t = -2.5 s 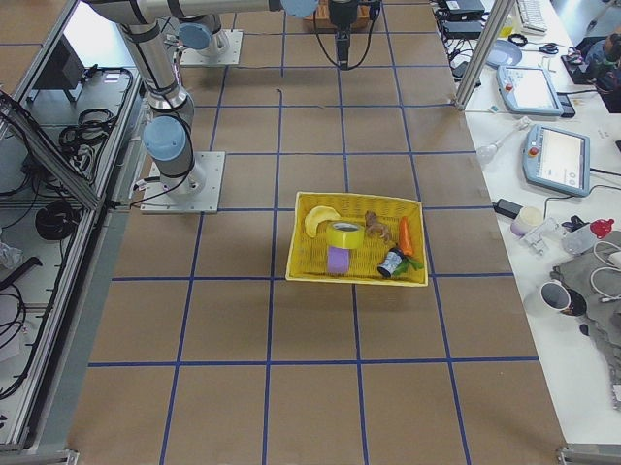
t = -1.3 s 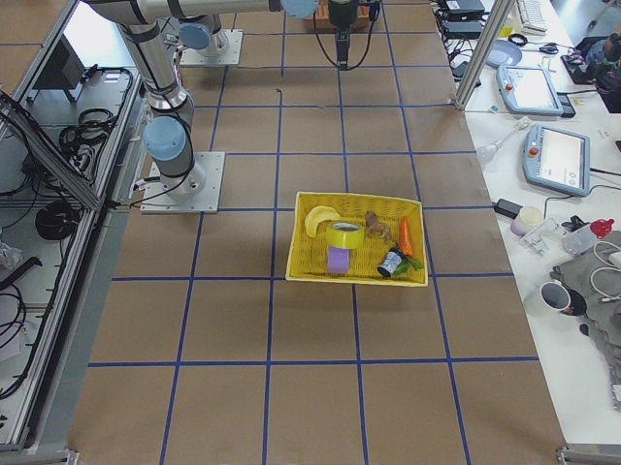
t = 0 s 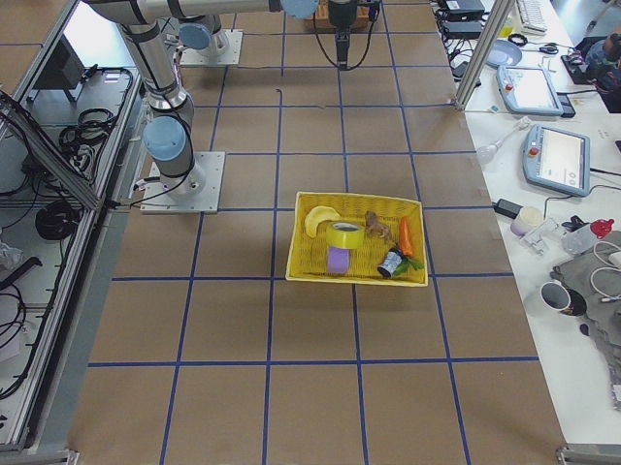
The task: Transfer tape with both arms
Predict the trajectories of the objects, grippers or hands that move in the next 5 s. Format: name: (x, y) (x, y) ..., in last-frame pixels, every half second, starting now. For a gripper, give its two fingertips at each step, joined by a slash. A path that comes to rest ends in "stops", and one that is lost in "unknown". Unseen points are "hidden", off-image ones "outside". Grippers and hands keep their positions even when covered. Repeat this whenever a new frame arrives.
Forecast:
yellow tape roll: (344, 234) (344, 234) (344, 234) (344, 234) (344, 234) (344, 234) (344, 233) (343, 232) (343, 231) (363, 179) (377, 131)
robot's right gripper: (345, 51)/(344, 70) (345, 52)/(343, 70) (345, 53)/(343, 71) (350, 82)/(350, 100) (354, 142)/(358, 160) (347, 190)/(356, 209) (343, 218)/(350, 236) (346, 233)/(348, 241) (347, 231)/(349, 235) (369, 187)/(372, 192) (384, 125)/(385, 129)

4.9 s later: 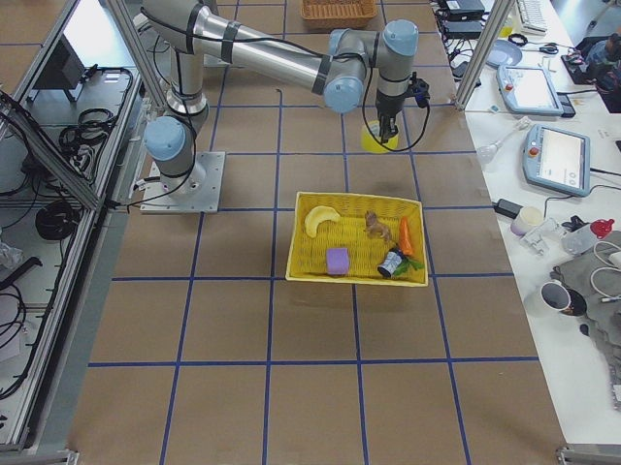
yellow tape roll: (379, 138) (372, 113) (364, 97) (356, 101) (353, 102) (353, 102) (353, 102) (353, 102) (353, 102) (353, 102) (356, 76)
robot's left gripper: outside outside outside outside outside outside (361, 4)/(365, 16) (361, 44)/(366, 56) (358, 74)/(361, 86) (354, 85)/(358, 97) (355, 92)/(356, 94)
robot's right gripper: (382, 139)/(384, 144) (380, 99)/(380, 104) (361, 98)/(361, 103) (354, 97)/(355, 106) (365, 80)/(367, 100) (367, 60)/(367, 80) (357, 47)/(358, 66) (353, 44)/(354, 64) stops

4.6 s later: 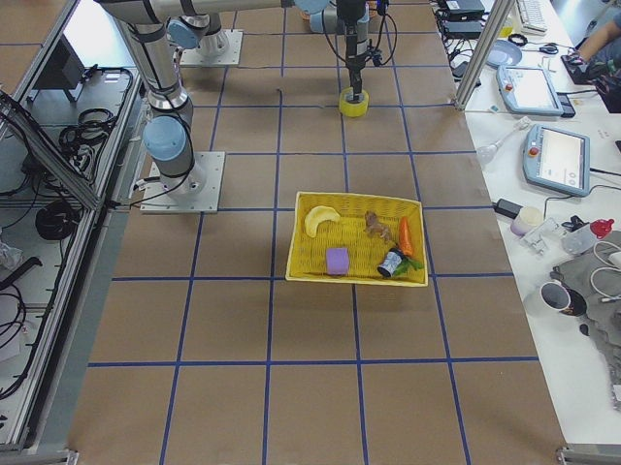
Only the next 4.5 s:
yellow tape roll: (353, 102) (357, 71) (360, 40) (357, 22) (348, 16) (338, 11) stops
robot's left gripper: (354, 88)/(357, 98) (355, 88)/(356, 90) (361, 44)/(361, 47) outside outside outside/(341, 1) outside outside outside outside

